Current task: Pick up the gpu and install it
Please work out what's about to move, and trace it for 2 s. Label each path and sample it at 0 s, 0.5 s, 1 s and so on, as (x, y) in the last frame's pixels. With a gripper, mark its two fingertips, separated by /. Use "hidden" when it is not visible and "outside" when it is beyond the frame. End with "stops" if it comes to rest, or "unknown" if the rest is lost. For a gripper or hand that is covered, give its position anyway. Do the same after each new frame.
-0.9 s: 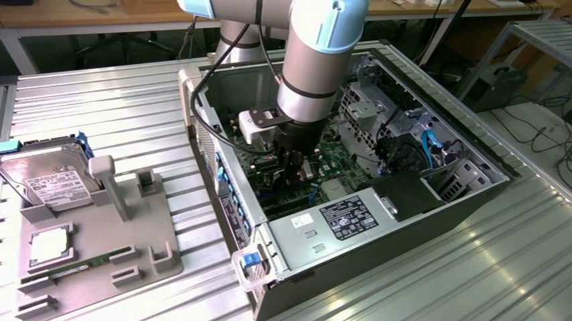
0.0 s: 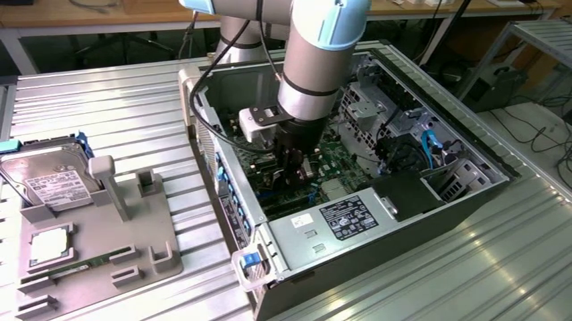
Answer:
gripper: (282, 174)/(287, 185) (285, 164)/(290, 175) (287, 158)/(293, 169) (289, 162)/(290, 165) (289, 163)/(290, 163)

